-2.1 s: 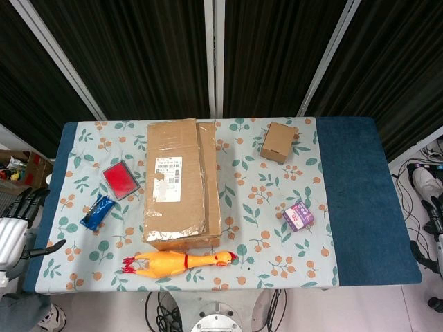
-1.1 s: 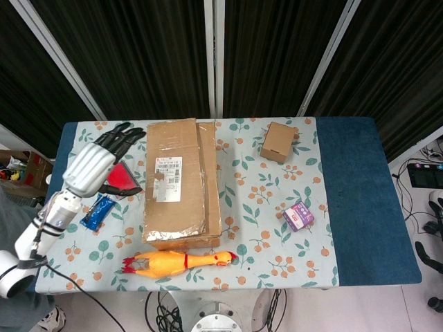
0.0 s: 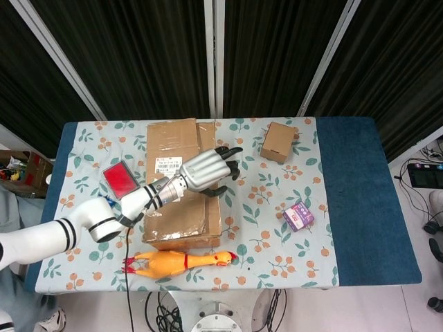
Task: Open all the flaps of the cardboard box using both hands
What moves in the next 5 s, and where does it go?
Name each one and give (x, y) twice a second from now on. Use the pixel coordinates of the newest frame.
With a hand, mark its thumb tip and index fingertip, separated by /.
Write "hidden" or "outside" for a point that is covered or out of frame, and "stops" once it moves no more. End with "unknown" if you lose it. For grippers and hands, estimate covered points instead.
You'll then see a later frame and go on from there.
large cardboard box: (182, 184) (182, 184) (182, 184) (180, 183) (181, 183) (171, 182) (178, 184) stops
left robot hand: (226, 187)/(235, 179) (216, 184)/(219, 179) (204, 184)/(208, 178) (195, 177)/(197, 172) (154, 172)/(159, 166) (109, 175)/(115, 159) (77, 200)/(71, 157) (53, 232)/(36, 186) (45, 241)/(25, 196) stops
right robot hand: (431, 239)/(442, 200) (429, 238)/(442, 198) (426, 238)/(441, 198) (426, 237)/(440, 198) (417, 237)/(431, 195) (401, 233)/(412, 191) (373, 222)/(376, 178) (268, 192)/(244, 162) (188, 198)/(159, 178) (161, 215)/(143, 202) (160, 216)/(148, 208)

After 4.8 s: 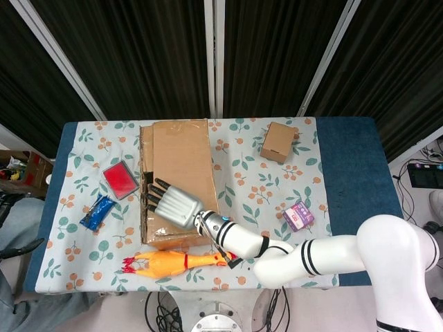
large cardboard box: (180, 184) (180, 184) (182, 184) (182, 183) (183, 182) (185, 182) (188, 184) stops
left robot hand: (44, 239)/(26, 194) (41, 239)/(21, 196) (40, 240)/(21, 196) (46, 239)/(28, 194) (60, 237)/(43, 191) (76, 236)/(62, 189) (87, 235)/(75, 187) (112, 227)/(104, 178) (153, 203)/(154, 154) (178, 178)/(186, 135) (173, 158)/(187, 121)
right robot hand: (161, 216)/(147, 207) (160, 216)/(148, 209) (159, 215)/(148, 205) (166, 210)/(154, 198) (186, 206)/(172, 193) (220, 204)/(206, 190) (256, 191)/(246, 169) (311, 185)/(293, 155) (370, 185)/(348, 150) (396, 183)/(378, 145) (395, 180)/(379, 142)

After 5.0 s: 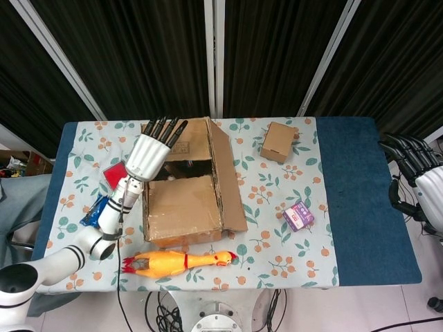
large cardboard box: (189, 183) (188, 180) (187, 175) (187, 176) (188, 182) (188, 182) (189, 183) (189, 184) (189, 184) (189, 188) (190, 194)
left robot hand: (173, 158)/(187, 121) (163, 119)/(174, 77) (159, 110)/(168, 66) (167, 112)/(170, 66) (186, 141)/(184, 105) (193, 173)/(189, 161) (195, 184)/(188, 176) (197, 179)/(194, 174) (197, 191)/(203, 183) (188, 217)/(198, 199) (178, 217)/(189, 192)
right robot hand: (395, 180)/(379, 142) (396, 176)/(380, 140) (400, 170)/(385, 132) (400, 168)/(386, 129) (401, 171)/(387, 133) (410, 174)/(397, 136) (415, 173)/(402, 134) (413, 172)/(401, 132) (408, 171)/(396, 133) (401, 173)/(388, 136) (400, 176)/(386, 140)

